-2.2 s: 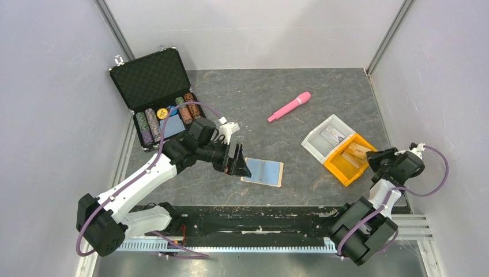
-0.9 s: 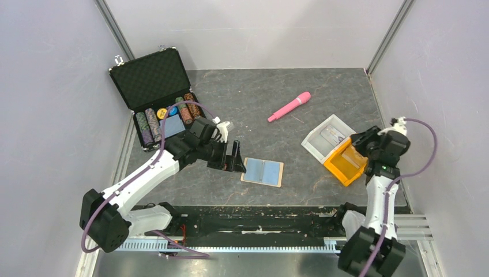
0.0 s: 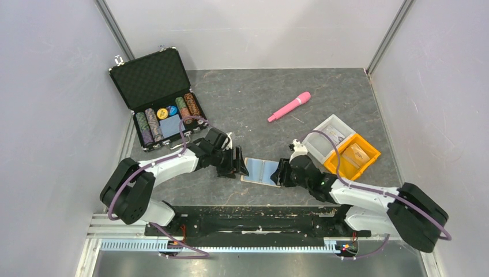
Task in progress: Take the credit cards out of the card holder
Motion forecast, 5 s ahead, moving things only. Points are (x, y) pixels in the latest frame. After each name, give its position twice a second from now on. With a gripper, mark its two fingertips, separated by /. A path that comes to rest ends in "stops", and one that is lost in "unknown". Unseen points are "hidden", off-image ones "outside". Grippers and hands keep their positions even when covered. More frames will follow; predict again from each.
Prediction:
tan card holder with blue sleeves: (262, 172) (258, 170) (256, 170) (256, 169) (256, 169) (255, 169) (253, 168) (253, 168) (253, 168) stops
robot's left gripper: (236, 177)/(248, 174) (237, 176)/(249, 174) (239, 176)/(247, 174) (244, 173)/(248, 172) (244, 173)/(248, 172) (244, 173)/(248, 172) (245, 173)/(249, 172) (245, 173)/(249, 172) (236, 172)/(245, 170) (230, 171)/(236, 169) (235, 170)/(235, 170)
robot's right gripper: (272, 176)/(280, 176) (269, 173)/(275, 172) (271, 166)/(271, 166) (269, 167)/(275, 166) (269, 170)/(274, 169) (268, 169)/(272, 169) (258, 169)/(263, 169) (260, 168)/(261, 168) (273, 165)/(276, 164) (262, 163)/(266, 162) (258, 165)/(266, 163)

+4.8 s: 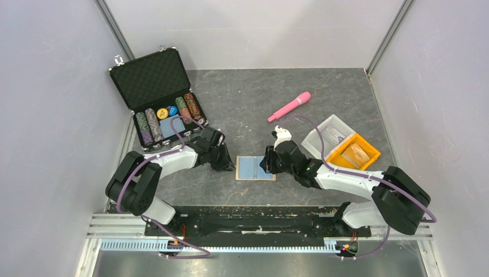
robot's right gripper: (261, 163)/(266, 163) (252, 167)/(264, 165) (243, 171)/(256, 167) (246, 172)/(254, 169) (249, 169)/(258, 166) (252, 166)/(261, 163) (256, 162)/(264, 160) (256, 161)/(270, 158) (261, 159)/(276, 155) (260, 161)/(273, 156) (250, 164)/(259, 160)

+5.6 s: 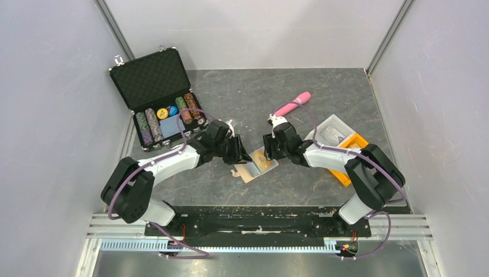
gold credit card: (261, 161) (260, 164) (258, 167) (258, 168) (258, 168) (260, 168) (254, 167) (255, 168) (253, 169) (245, 167) (238, 166)
robot's left gripper: (247, 161)/(251, 160) (246, 167)/(251, 165) (247, 167)/(252, 166) (249, 167)/(253, 166) (251, 168)/(253, 168) (254, 169)/(254, 169) (248, 168)/(248, 168) (248, 168)/(248, 168) (245, 170)/(245, 170) (238, 167)/(238, 167) (234, 161)/(234, 161)
robot's right gripper: (265, 154)/(275, 151) (267, 163)/(273, 162) (267, 170)/(270, 169) (267, 170)/(269, 170) (267, 170)/(269, 170) (267, 170)/(270, 169) (268, 169)/(269, 169) (265, 169)/(266, 168) (264, 168)/(265, 168) (265, 167)/(265, 167) (263, 162)/(266, 161)

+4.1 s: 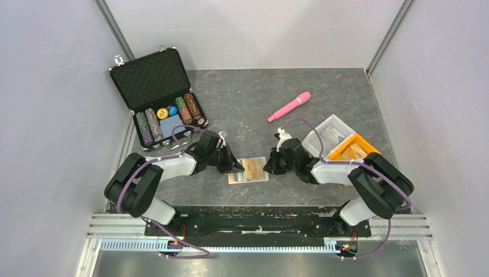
gold credit card: (253, 169) (242, 166) (238, 166) (238, 168) (238, 167) (240, 167) (241, 166) (240, 166) (242, 166) (245, 167) (245, 169)
robot's left gripper: (244, 169)/(244, 169) (236, 164)/(236, 164) (234, 162)/(234, 162) (228, 171)/(235, 168) (230, 170)/(237, 167) (233, 169)/(239, 167) (239, 167)/(239, 167) (237, 168)/(237, 168) (240, 168)/(240, 168) stops
robot's right gripper: (264, 168)/(265, 168) (265, 167)/(266, 167) (261, 160)/(266, 158) (252, 158)/(257, 156) (249, 162)/(252, 161) (246, 168)/(248, 167) (245, 168)/(247, 168) (254, 156)/(258, 154) (254, 163)/(259, 158) (249, 164)/(252, 158) (248, 160)/(249, 159)

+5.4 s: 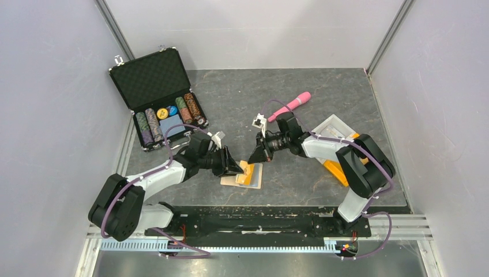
gold credit card: (245, 173) (250, 171) (256, 169) (274, 155) (304, 132) (342, 138) (354, 143) (361, 146) (360, 148) stops
robot's left gripper: (239, 173)/(243, 171) (235, 174)/(244, 170) (229, 166)/(241, 163) (231, 167)/(243, 164) (228, 162)/(245, 159) (224, 160)/(241, 161) (219, 163)/(237, 165) (216, 162)/(234, 164) stops
robot's right gripper: (249, 162)/(249, 162) (253, 160)/(253, 160) (262, 161)/(262, 161) (273, 149)/(273, 149) (314, 129)/(314, 129) (352, 137)/(352, 137) (364, 143)/(364, 143) (371, 146)/(371, 146) (369, 149)/(369, 149) stops

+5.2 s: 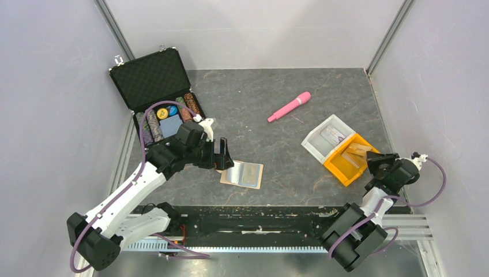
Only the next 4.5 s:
robot's left gripper: (214, 162)/(233, 164) (214, 162)/(233, 164) (213, 161)/(232, 163) (219, 171)/(235, 171) (233, 174)/(240, 173) (230, 177)/(237, 175) (233, 177)/(239, 176) (234, 178)/(238, 177) (235, 179)/(239, 178) (220, 160)/(229, 156)
robot's right gripper: (369, 152)/(369, 152) (369, 150)/(370, 153) (378, 137)/(380, 142) (325, 134)/(329, 137) (278, 153)/(283, 153) (255, 171)/(262, 171) (251, 173)/(257, 172) (246, 171)/(252, 171) (239, 167)/(245, 168) (234, 169)/(238, 170)

